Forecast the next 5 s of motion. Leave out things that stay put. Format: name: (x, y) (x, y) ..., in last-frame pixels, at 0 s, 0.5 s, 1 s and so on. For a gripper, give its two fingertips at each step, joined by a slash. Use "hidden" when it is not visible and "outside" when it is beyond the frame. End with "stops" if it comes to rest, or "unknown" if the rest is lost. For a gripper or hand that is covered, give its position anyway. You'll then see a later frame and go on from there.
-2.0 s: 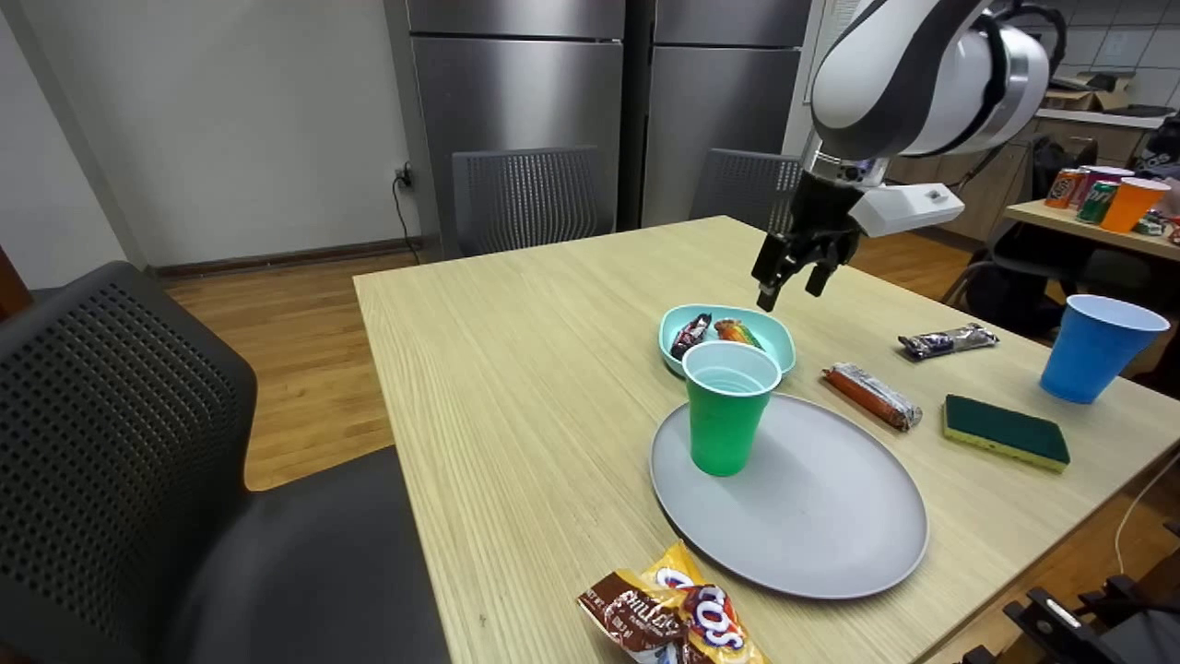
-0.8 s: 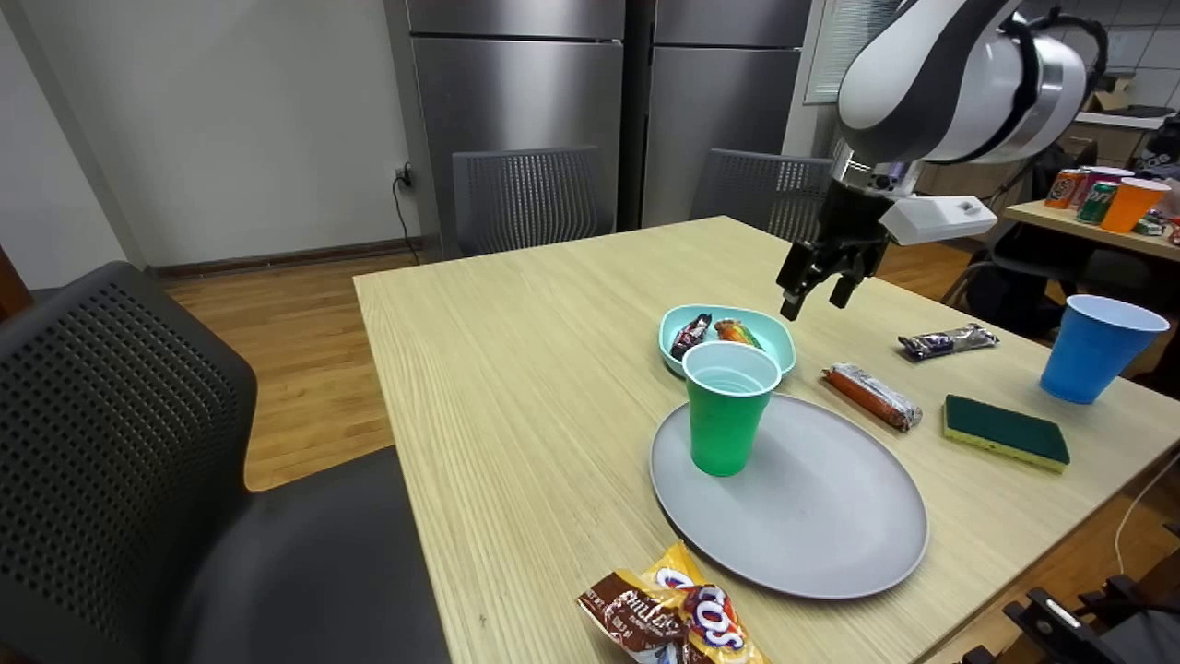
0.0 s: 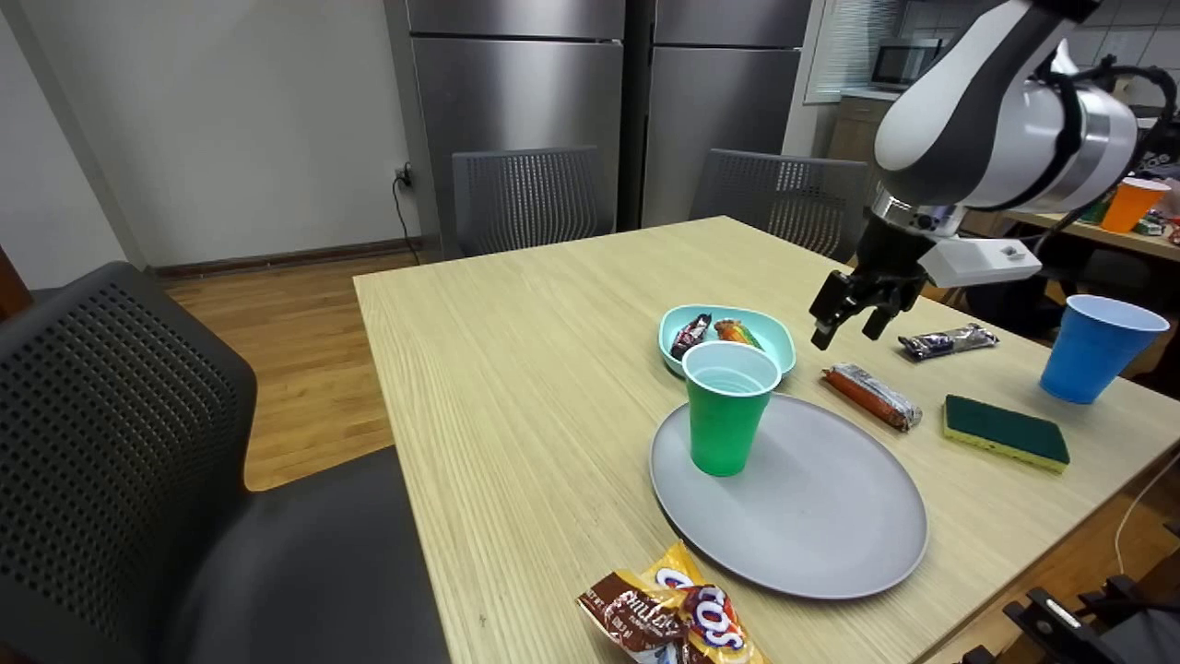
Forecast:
orange and silver snack bar: (870, 397) (870, 397) (870, 397) (870, 398) (856, 373) (809, 329) (765, 313) (745, 321) (725, 329) (716, 333) (714, 335)
gripper: (866, 335)/(821, 346) (869, 368)/(826, 382) (870, 376)/(829, 390) (860, 385)/(841, 392) (853, 363)/(834, 369) (800, 316)/(779, 319) (754, 299)/(730, 296) (737, 307)/(711, 302) (728, 323)/(702, 318) (720, 328)/(694, 322) (733, 317)/(680, 306)

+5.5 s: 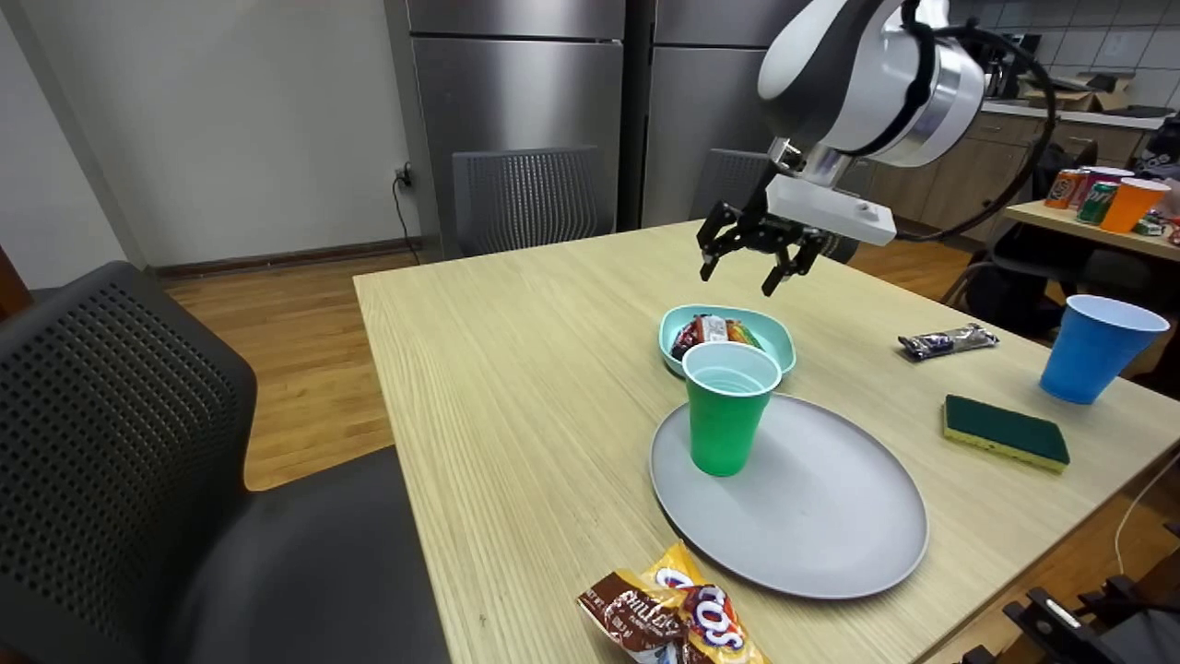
gripper: (763, 291)/(706, 279) (808, 276)/(753, 269) (871, 265)/(823, 265) (911, 252)/(868, 255) (915, 249)/(870, 251) (980, 241)/(932, 241) (1047, 247)/(993, 242) (1095, 254)/(1035, 251) (1105, 277)/(1044, 276) (1108, 304)/(1045, 303) (1079, 324)/(1017, 322)

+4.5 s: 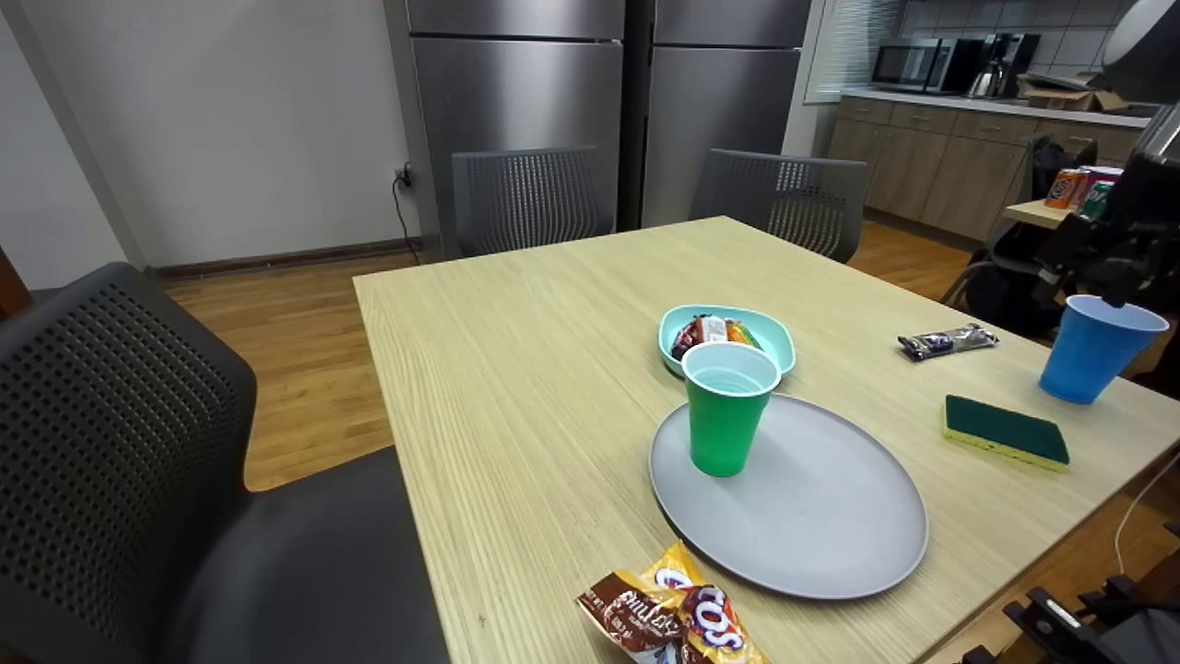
blue plastic cup: (1097, 349) (1096, 348) (1082, 343) (1068, 339) (1055, 329) (1040, 306) (991, 311) (944, 320) (909, 343) (873, 367) (853, 397)
gripper: (1109, 302)/(1046, 302) (1081, 323)/(1018, 322) (1050, 328)/(1021, 328) (1038, 322)/(1034, 322) (1033, 309)/(1029, 309) (1019, 288)/(1015, 288) (976, 293)/(974, 295) (941, 310)/(941, 312) (911, 330)/(912, 333) (880, 359)/(883, 363) (866, 399)/(869, 403)

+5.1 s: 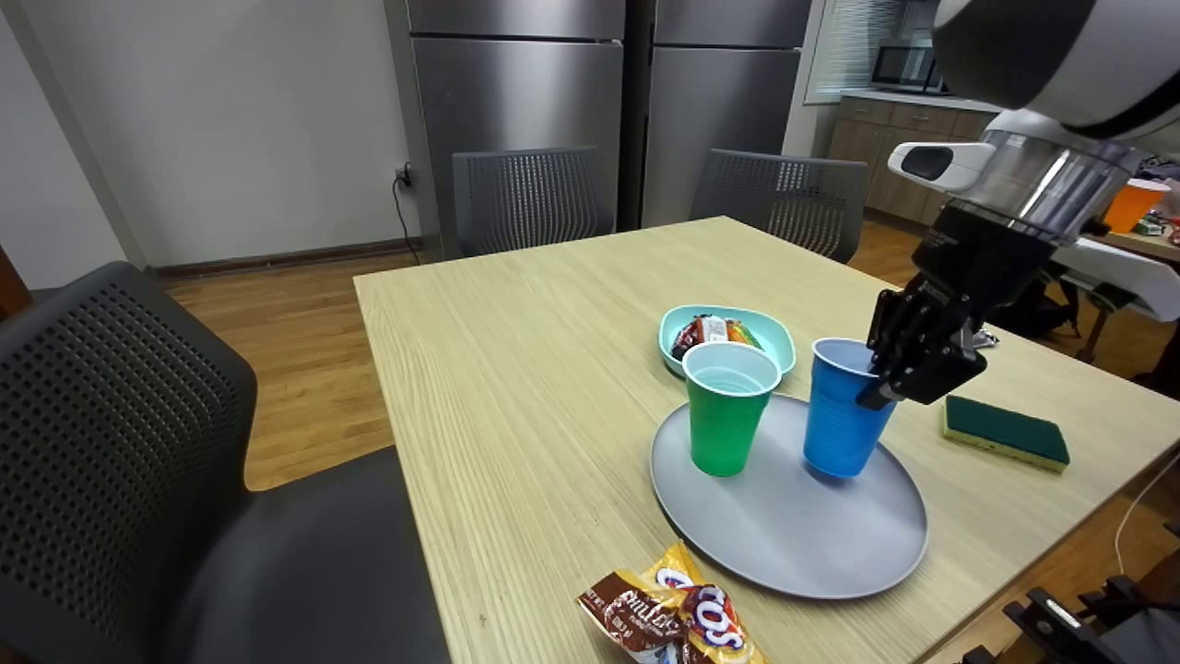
gripper: (864, 406)/(867, 410) (862, 418)/(865, 422) (854, 411)/(873, 439) (846, 372)/(884, 428) (847, 324)/(874, 375) (875, 273)/(876, 308) (913, 218)/(885, 231) (962, 195)/(914, 194) (969, 203)/(919, 201) (985, 209)/(930, 206) (1024, 275)/(957, 267)

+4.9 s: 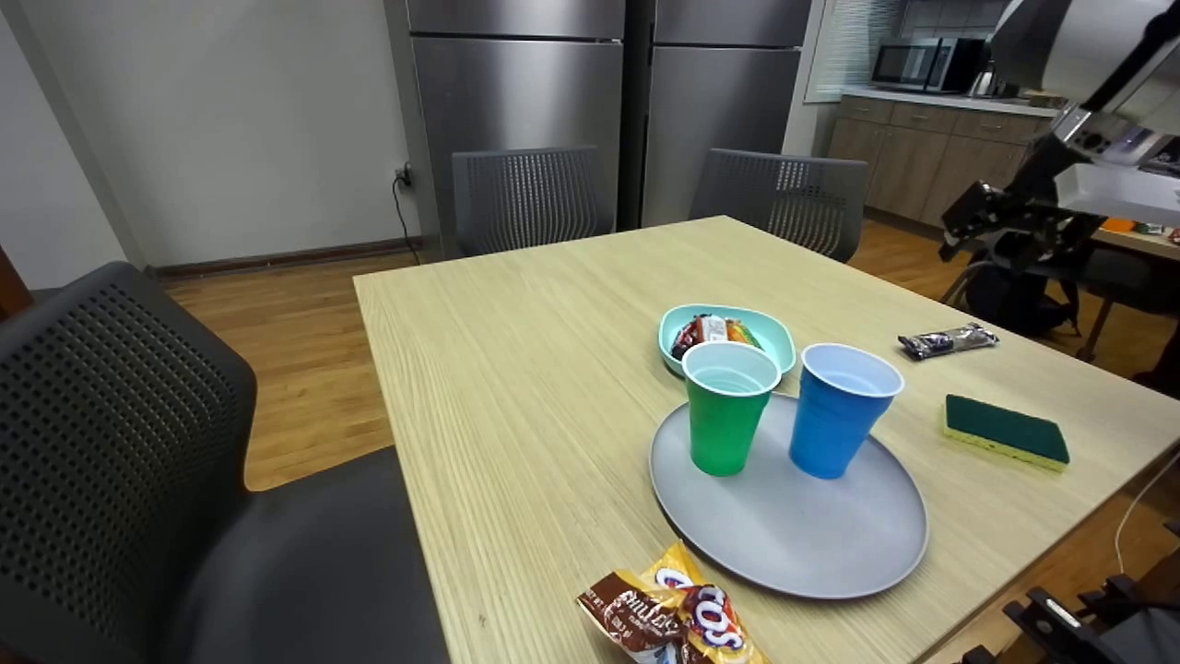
dark purple and silver snack bar: (948, 341) (948, 341) (948, 341) (948, 341) (948, 341) (948, 341) (948, 341) (945, 340) (935, 335) (911, 321) (881, 292)
gripper: (1013, 268)/(948, 260) (1007, 268)/(939, 257) (947, 271)/(883, 259) (949, 286)/(884, 273) (963, 305)/(897, 292) (969, 325)/(902, 312) (970, 342)/(903, 328) (960, 349)/(910, 339) (941, 347)/(924, 343) (919, 336)/(903, 333) (885, 300)/(870, 298)

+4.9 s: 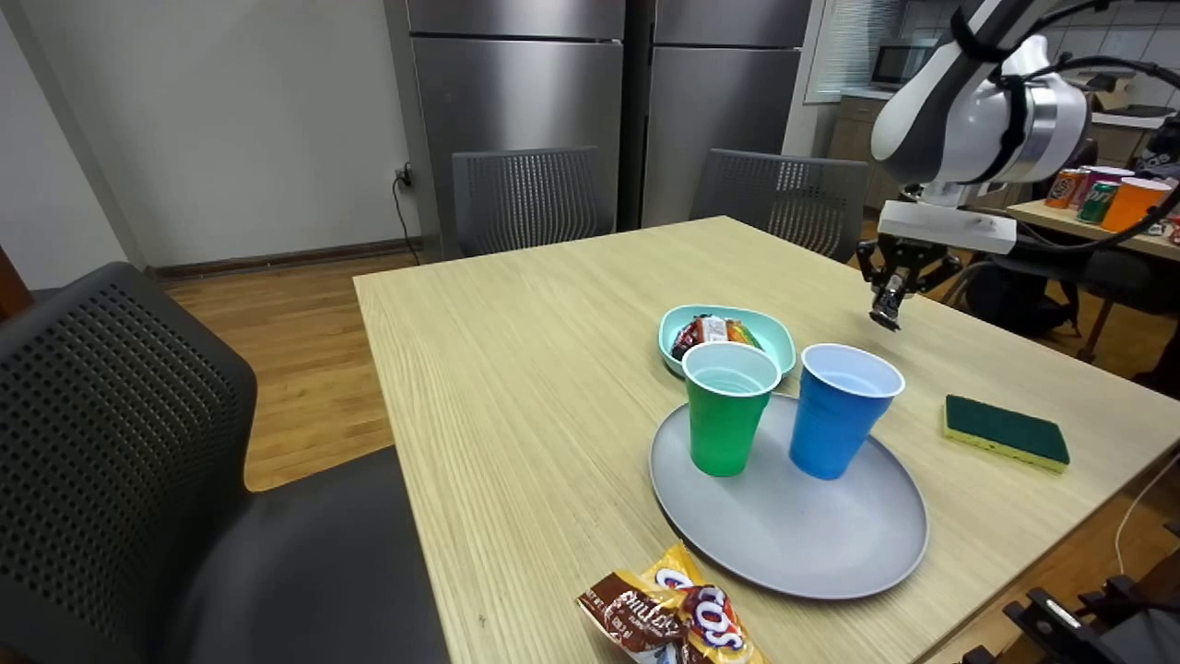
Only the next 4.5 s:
dark purple and silver snack bar: (891, 299) (855, 275) (824, 280) (803, 297) (783, 313) (764, 329) (767, 338) stops
gripper: (894, 310)/(878, 308) (854, 284)/(839, 282) (823, 289)/(808, 287) (793, 309)/(779, 307) (774, 327)/(759, 326) (766, 332)/(752, 331) (772, 342)/(753, 342) (792, 327)/(742, 327) (820, 307)/(765, 311) (870, 284)/(819, 296)

